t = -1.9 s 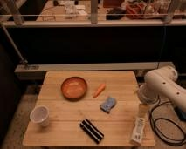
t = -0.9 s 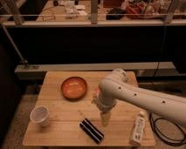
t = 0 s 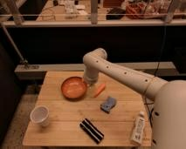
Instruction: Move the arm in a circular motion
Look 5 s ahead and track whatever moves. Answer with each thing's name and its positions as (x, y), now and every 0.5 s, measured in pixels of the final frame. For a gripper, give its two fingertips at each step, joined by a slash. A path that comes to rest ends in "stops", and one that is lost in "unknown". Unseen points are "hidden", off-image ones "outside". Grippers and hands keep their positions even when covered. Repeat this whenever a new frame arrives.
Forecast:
robot's right gripper: (91, 98)/(83, 82) (104, 88)/(99, 74) (121, 91)/(118, 77) (140, 105)/(136, 89) (142, 115)/(135, 96) (127, 127)/(118, 105) (108, 132)/(97, 110) (92, 117)/(81, 99) (97, 99)/(89, 83) (113, 92)/(109, 76) (131, 98)/(127, 81)

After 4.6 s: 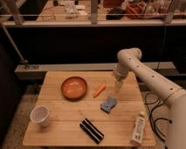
robot's right gripper: (116, 92)/(113, 76) (133, 102)/(129, 84) (136, 116)/(129, 96) (121, 126)/(111, 105) (100, 129)/(88, 108) (90, 112)/(79, 95) (92, 95)/(84, 80) (105, 90)/(100, 75) (121, 93)/(119, 78) (130, 94)/(128, 79) (133, 98)/(131, 83)

